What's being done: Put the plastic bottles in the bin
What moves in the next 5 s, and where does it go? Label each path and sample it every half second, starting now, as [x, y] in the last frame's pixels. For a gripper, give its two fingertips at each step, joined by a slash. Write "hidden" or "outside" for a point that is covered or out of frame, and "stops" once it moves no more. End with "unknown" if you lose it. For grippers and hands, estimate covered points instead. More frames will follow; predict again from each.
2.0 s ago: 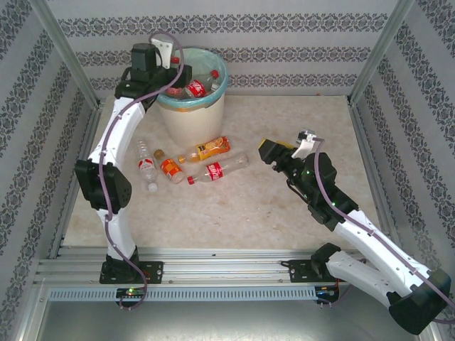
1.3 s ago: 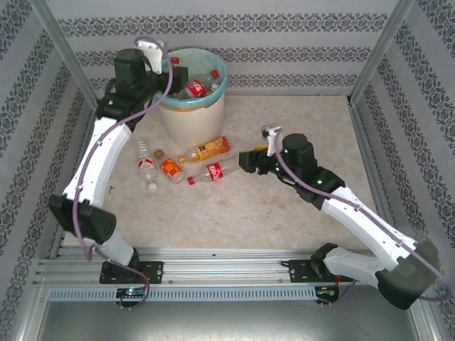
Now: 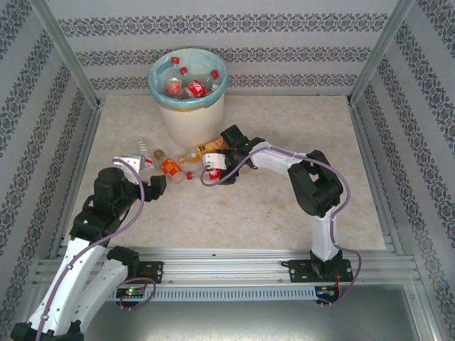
clear cola bottle with red label: [219, 173] [221, 174] [222, 167] [216, 159] [204, 162] [193, 171] [184, 160] [177, 114] [181, 69] [190, 75] [190, 79]
robot's left gripper: [139, 171]/[163, 175] [139, 171]/[163, 176] [149, 152]/[170, 159] [171, 137]/[182, 145] [173, 136]/[181, 145] [173, 140]/[178, 146] [168, 139]/[172, 142] [147, 66]/[155, 67] [165, 30]/[175, 31] [189, 55]/[197, 57] [183, 71]/[190, 72]
robot's right gripper: [219, 180]/[218, 162] [223, 182]/[223, 170] [224, 179]/[227, 165] [212, 173]/[216, 160] [199, 176]/[202, 163] [189, 189]/[191, 176] [189, 188]/[193, 169] [216, 171]/[229, 145] [226, 169]/[241, 146] [223, 174]/[237, 153] [222, 174]/[237, 153]

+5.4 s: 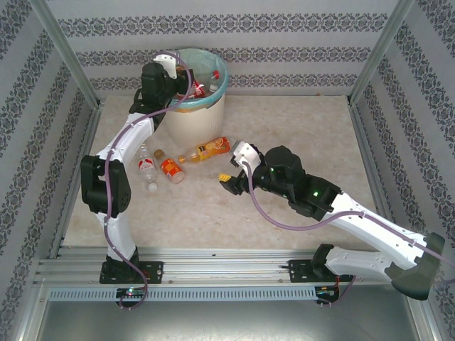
clear cola bottle with red label: [189, 82] [184, 88] [180, 93] [177, 96] stops
orange-label bottle with brown cap: [169, 167] [169, 167] [169, 167] [169, 167] [169, 167] [169, 167] [169, 167] [169, 167] [172, 169] [172, 169] [179, 174]
robot's left gripper: [183, 71]/[190, 71] [158, 58]/[179, 56] [146, 54]/[166, 51] [119, 101]/[142, 98] [100, 165]/[125, 160] [99, 173]/[124, 168] [99, 174]/[124, 168] [99, 174]/[124, 169] [100, 174]/[125, 169] [100, 174]/[125, 169] [107, 172]/[132, 169]
robot's right gripper: [221, 175]/[235, 154] [217, 174]/[231, 155] [214, 173]/[227, 155] [190, 168]/[203, 152] [162, 171]/[176, 159] [164, 175]/[179, 163] [167, 176]/[181, 166] [170, 177]/[181, 169] [172, 179]/[185, 170] [174, 181]/[185, 173] [181, 187]/[192, 180]

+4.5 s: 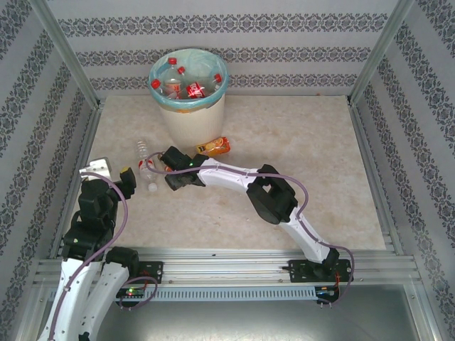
orange-label bottle with brown cap: [172, 169] [180, 175] [191, 182] [204, 166] [205, 153] [194, 150] [185, 153] [178, 161] [173, 137] [173, 85] [191, 79]
robot's left gripper: [100, 174]/[125, 169] [107, 172]/[132, 168] [126, 150]/[151, 150] [157, 135]/[173, 143] [168, 129]/[174, 139] [165, 129]/[169, 141] [161, 130]/[168, 141] [162, 131]/[166, 138] [146, 107]/[152, 111] [155, 35]/[166, 36] [195, 57]/[205, 60]
robot's right gripper: [174, 181]/[185, 173] [181, 187]/[192, 180] [194, 195]/[204, 188] [206, 183]/[214, 173] [208, 171]/[216, 158] [193, 169]/[199, 156] [187, 173]/[192, 159] [182, 181]/[186, 167] [197, 167]/[210, 149] [252, 148]/[275, 135] [253, 149]/[276, 137]

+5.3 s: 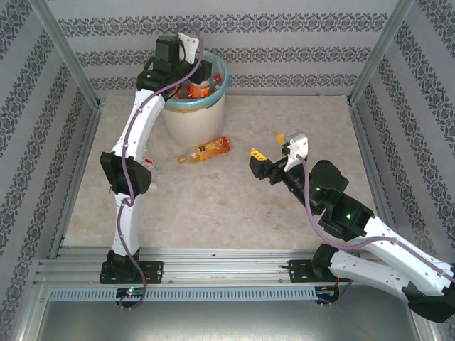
orange-label bottle with brown cap: [198, 83] [202, 85] [205, 87] stops
clear water bottle with white cap: [146, 165] [146, 165] [146, 165] [146, 165] [146, 165] [146, 165] [147, 164] [150, 163] [152, 165] [166, 169] [198, 151]
robot's left gripper: [199, 64]/[209, 66] [197, 68]/[212, 71] [207, 77]/[209, 78] [205, 75]/[210, 75] [133, 57]/[153, 57] [86, 156]/[108, 151] [86, 170]/[107, 164] [87, 170]/[108, 165] [89, 168]/[110, 162] [94, 145]/[119, 142] [132, 119]/[155, 126]
robot's right gripper: [252, 149]/[276, 138] [248, 150]/[271, 139] [248, 151]/[270, 141] [244, 152]/[266, 142] [198, 147]/[218, 135] [145, 167]/[165, 157] [141, 173]/[160, 163] [144, 174]/[161, 166] [152, 177]/[165, 170] [164, 185]/[175, 177] [191, 174]/[202, 165]

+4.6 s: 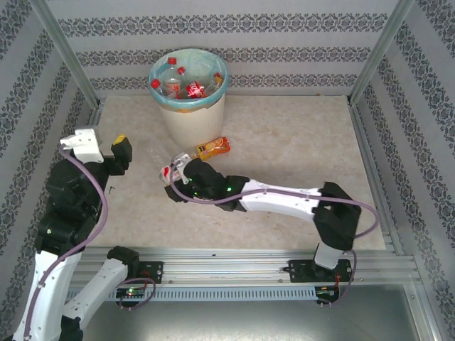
clear water bottle with white cap: [168, 170] [203, 148] [232, 140] [224, 147] [207, 148] [202, 147] [179, 94] [197, 75] [194, 74] [191, 75] [189, 77]
robot's left gripper: [98, 137]/[124, 136] [142, 116]/[163, 124] [179, 111]/[189, 118] [200, 122]/[204, 135] [202, 127]/[203, 140] [196, 127]/[196, 139] [167, 88]/[178, 98] [186, 34]/[204, 40] [193, 50]/[207, 58] [178, 61]/[191, 68] [181, 63]/[203, 73]
robot's right gripper: [168, 186]/[180, 178] [201, 170]/[212, 161] [232, 162]/[242, 153] [228, 172]/[234, 160] [217, 175]/[219, 163] [212, 176]/[213, 159] [245, 155]/[261, 136] [255, 146]/[275, 131] [262, 146]/[284, 132] [257, 147]/[278, 134] [258, 147]/[279, 136]

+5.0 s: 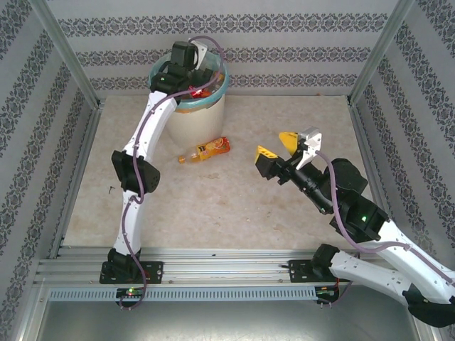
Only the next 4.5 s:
robot's left gripper: [181, 62]/[203, 72] [185, 50]/[204, 55] [189, 60]/[203, 62] [180, 54]/[187, 53] [188, 63]/[195, 62] [186, 67]/[193, 67] [185, 67]/[193, 66] [180, 61]/[197, 58] [154, 58]/[175, 58] [127, 134]/[150, 134]
robot's right gripper: [258, 147]/[279, 136] [255, 149]/[276, 138] [252, 150]/[272, 140] [250, 150]/[270, 140] [249, 150]/[269, 140] [245, 151]/[265, 142] [243, 152]/[263, 142] [240, 152]/[260, 143] [219, 146]/[237, 135] [225, 158]/[232, 139]

